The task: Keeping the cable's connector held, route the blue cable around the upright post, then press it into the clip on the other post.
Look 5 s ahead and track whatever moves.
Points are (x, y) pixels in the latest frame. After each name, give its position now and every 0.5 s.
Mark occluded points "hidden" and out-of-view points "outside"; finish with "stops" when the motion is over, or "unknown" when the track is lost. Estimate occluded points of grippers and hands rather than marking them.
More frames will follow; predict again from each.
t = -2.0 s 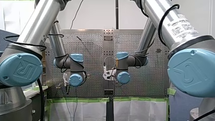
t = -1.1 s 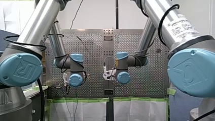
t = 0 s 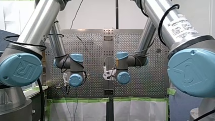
thin blue cable: (76, 94) (76, 94) (76, 94) (76, 94) (76, 94) (76, 94) (76, 95) (76, 95) (76, 96) (75, 91) (74, 85)
robot's left gripper: (84, 74) (84, 74) (84, 74) (84, 74) (84, 74) (84, 76) (84, 76) (84, 76) (83, 76) (82, 70) (81, 61)
robot's right gripper: (115, 71) (115, 71) (115, 71) (115, 71) (115, 71) (115, 71) (115, 71) (116, 80) (117, 82) (113, 71) (109, 54)

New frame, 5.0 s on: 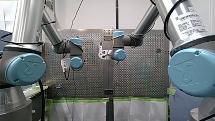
thin blue cable: (74, 85) (73, 77) (72, 73) (70, 72) (68, 70) (67, 70) (68, 72) (69, 74) (70, 76) (72, 78) (74, 80)
robot's left gripper: (81, 61) (79, 47) (77, 32) (75, 24) (72, 22) (69, 30) (65, 36) (71, 41) (74, 44) (75, 45) (77, 49)
robot's right gripper: (109, 54) (107, 44) (105, 38) (103, 30) (102, 30) (102, 34) (102, 34) (102, 40) (102, 48) (101, 55) (102, 64)

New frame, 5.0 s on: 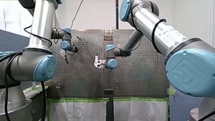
thin blue cable: (74, 80) (76, 82) (78, 83) (79, 83) (80, 82) (81, 82) (81, 81) (82, 79) stops
robot's right gripper: (102, 64) (105, 78) (107, 90) (111, 101) (117, 104) (122, 107) (126, 104) (126, 96) (129, 94) (131, 97) (131, 95)

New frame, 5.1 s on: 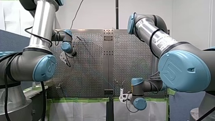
thin blue cable: (82, 78) (82, 79) (82, 78) (81, 78) (81, 77) (81, 77) (81, 76) (81, 75) stops
robot's left gripper: (75, 54) (72, 57) (70, 56) (69, 54) (72, 52) (71, 50) (72, 47) (71, 42) (72, 33) (74, 30) (75, 32)

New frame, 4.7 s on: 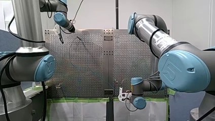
robot's left gripper: (74, 29) (75, 34) (76, 34) (76, 34) (74, 34) (76, 33) (84, 32) (89, 39) (87, 44) (89, 45) (88, 47)

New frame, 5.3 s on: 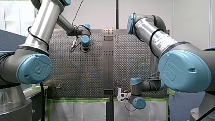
robot's left gripper: (87, 48) (88, 51) (88, 57) (86, 63) (89, 71) (93, 74) (97, 77) (101, 81) (104, 87) (108, 92) (113, 93)

